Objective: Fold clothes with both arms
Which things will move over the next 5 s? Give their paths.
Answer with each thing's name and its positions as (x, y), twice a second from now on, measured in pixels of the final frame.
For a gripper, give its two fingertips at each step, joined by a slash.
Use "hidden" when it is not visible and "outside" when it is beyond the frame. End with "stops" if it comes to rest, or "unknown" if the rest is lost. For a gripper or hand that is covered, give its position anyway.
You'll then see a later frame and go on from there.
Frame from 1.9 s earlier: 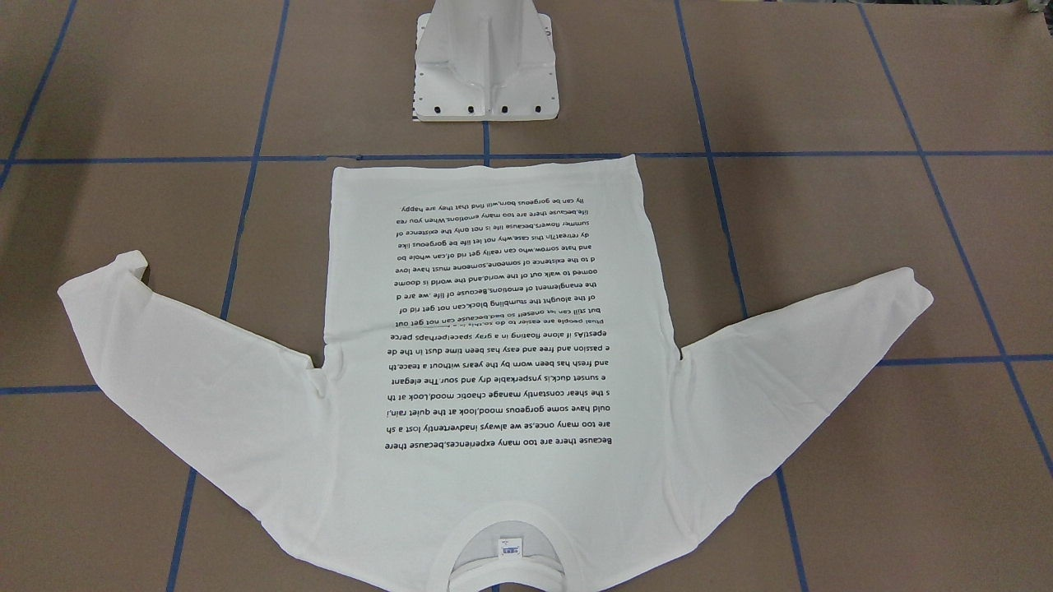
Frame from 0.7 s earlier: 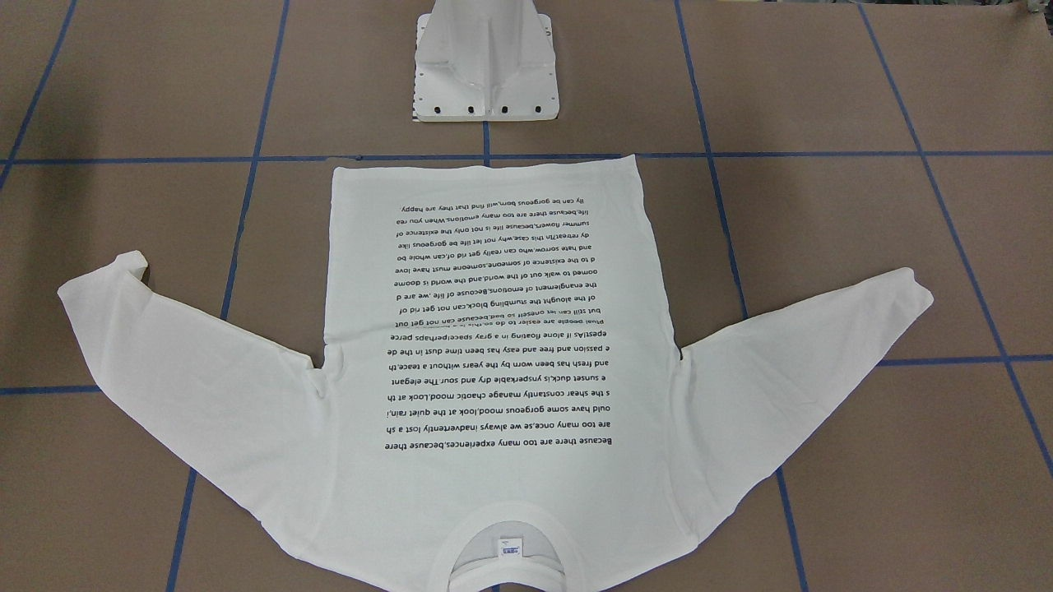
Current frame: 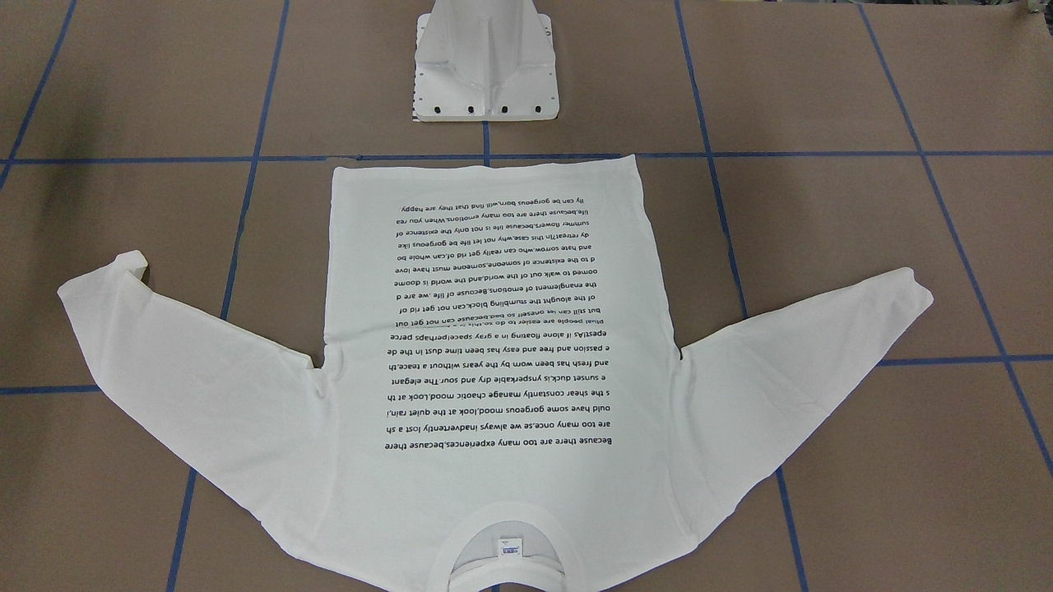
robot's right gripper: outside (76, 267)/(16, 274) (82, 278)/(34, 282) (87, 285)/(43, 289) (90, 293)/(51, 296) (88, 294)/(54, 297) (78, 295)/(65, 296) (69, 294)/(68, 294) (25, 299)/(24, 299) (6, 307)/(5, 307) (57, 320)/(56, 320)

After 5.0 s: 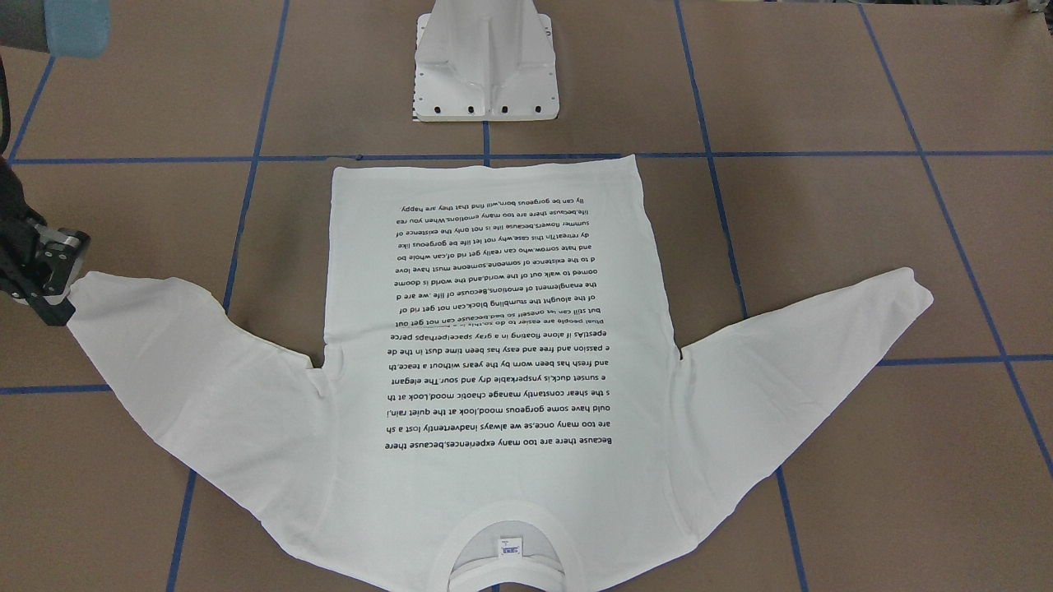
white long-sleeve shirt with black text: (497, 390) (517, 389) (538, 388) (545, 388) stops
robot's left gripper: outside outside outside outside outside outside outside outside outside outside/(1039, 254) (1032, 299)/(970, 281)
robot's right gripper: (65, 320)/(63, 320) (198, 330)/(197, 330) (441, 368)/(440, 368) (555, 380)/(554, 380) (590, 371)/(588, 371) (618, 367)/(615, 366) (659, 364)/(601, 361) (621, 360)/(543, 355) (431, 336)/(344, 343) (218, 294)/(127, 312) (112, 263)/(19, 284)

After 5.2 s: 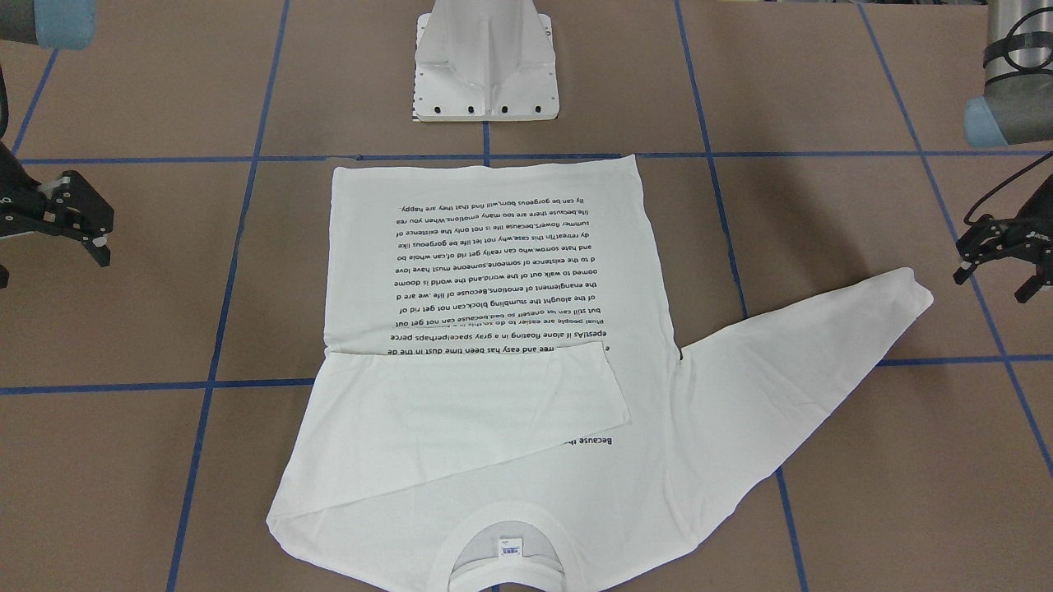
robot's left gripper: (1016, 299)/(958, 282) (962, 296)/(924, 284) (952, 298)/(917, 288) (942, 298)/(918, 292) (940, 301)/(915, 295) (936, 301)/(912, 294) (930, 300)/(910, 294) (919, 297)/(918, 297) (908, 300)/(907, 299) (922, 321)/(921, 320) (905, 332)/(904, 332)

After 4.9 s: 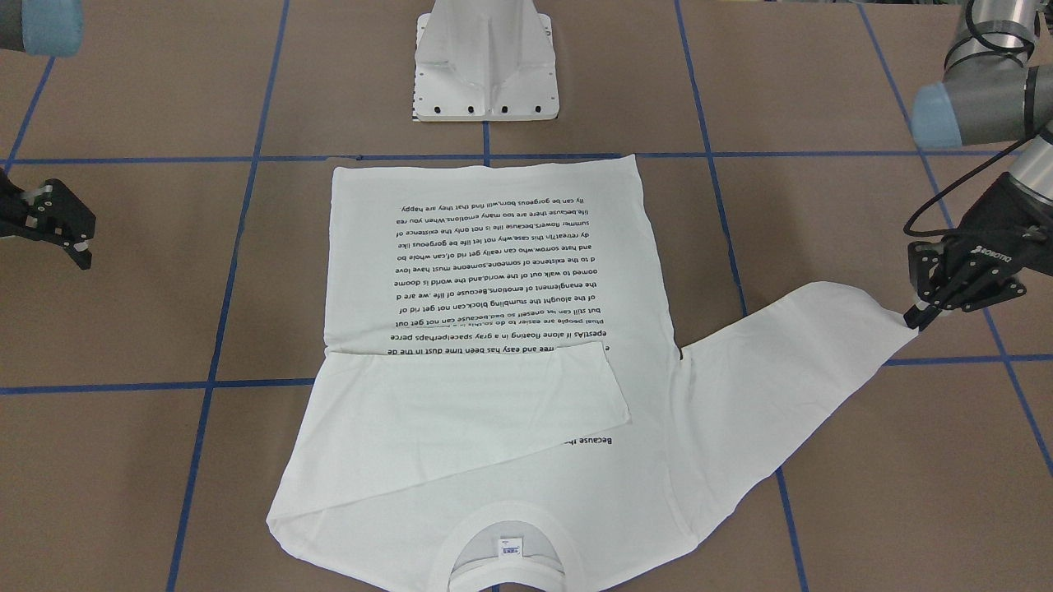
white long-sleeve shirt with black text: (550, 388) (531, 388) (513, 388) (503, 388) stops
robot's left gripper: (911, 326)/(910, 326) (813, 341)/(812, 341) (627, 363)/(625, 363) (493, 342)/(492, 342) (435, 329)/(434, 328) (405, 336)/(404, 336) (392, 344)/(388, 344) (406, 344)/(354, 335) (471, 317)/(404, 305) (608, 248)/(547, 234) (669, 180)/(615, 170)
robot's right gripper: (86, 265)/outside (86, 265)/outside (86, 266)/outside (85, 267)/outside (84, 267)/outside (84, 269)/outside (85, 271)/outside (94, 273)/(4, 286) (191, 254)/(111, 263) (293, 184)/(228, 186) (345, 137)/(287, 137)

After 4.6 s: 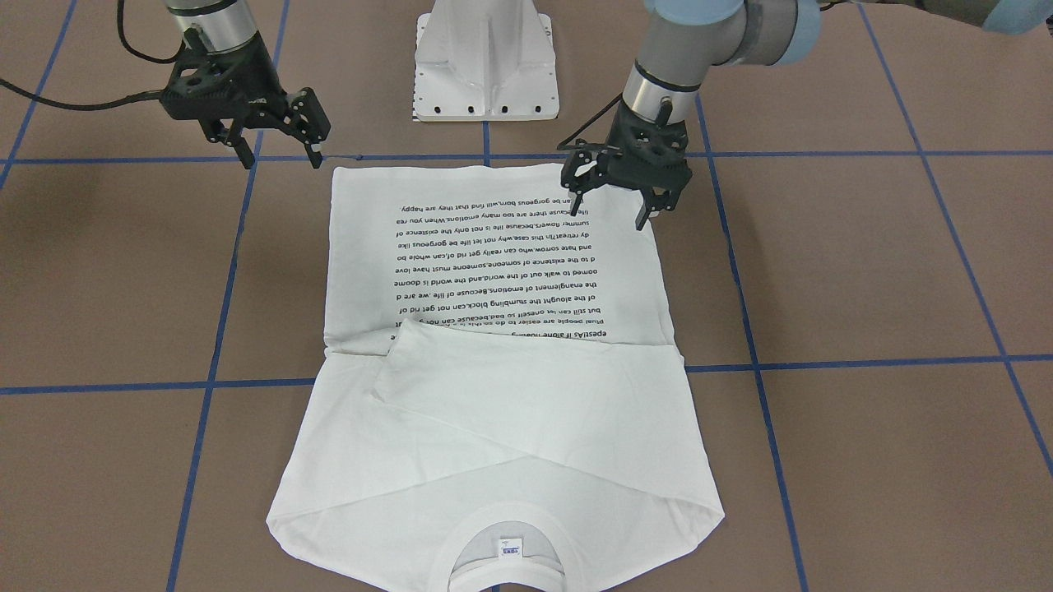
robot's left gripper: (631, 230)/(572, 216) (672, 171)/(621, 163) (658, 162)/(620, 161) (646, 169)/(618, 169) (637, 176)/(611, 176) (632, 175)/(615, 175) (620, 165)/(619, 165) (609, 140)/(607, 139) (600, 134)/(599, 134) stops
robot's right gripper: (314, 169)/(251, 170) (348, 132)/(291, 132) (351, 129)/(294, 129) (350, 131)/(293, 131) (350, 131)/(293, 131) (351, 131)/(294, 131) (352, 131)/(295, 131) (354, 133)/(300, 135) (339, 167)/(298, 169) (337, 174)/(305, 176) (340, 174)/(309, 176)

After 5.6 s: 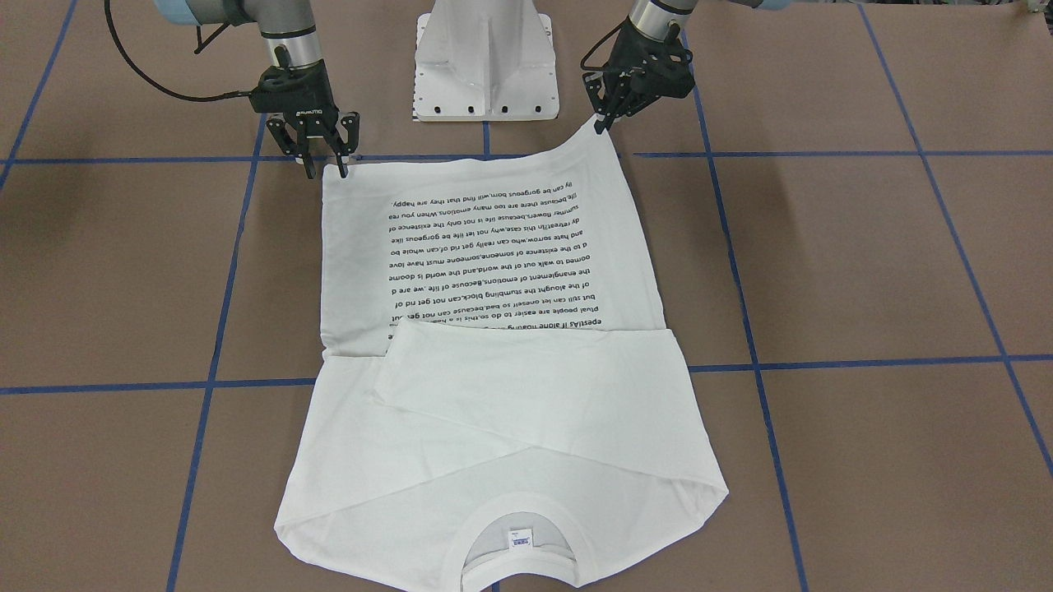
white long-sleeve shirt with black text: (495, 373) (495, 373) (495, 372) (495, 371) (495, 362) (492, 319) (490, 276) (494, 290) (504, 342) (509, 345) (515, 348)
robot's left gripper: (599, 133)/(598, 133) (599, 133)/(598, 133) (598, 131)/(597, 131) (598, 129)/(597, 129) (597, 123)/(596, 123) (613, 42)/(612, 42) (638, 31)/(637, 31) (689, 145)/(687, 145) (710, 272)/(709, 272) (710, 345)/(708, 345) (710, 364)/(707, 365)
robot's right gripper: (345, 178)/(315, 179) (345, 178)/(318, 179) (345, 179)/(319, 179) (338, 179)/(332, 179) (331, 169)/(330, 169) (289, 79)/(289, 79) (265, 57)/(264, 57) (259, 151)/(257, 151) (294, 298)/(293, 298) (323, 381)/(322, 381) (334, 398)/(333, 398)

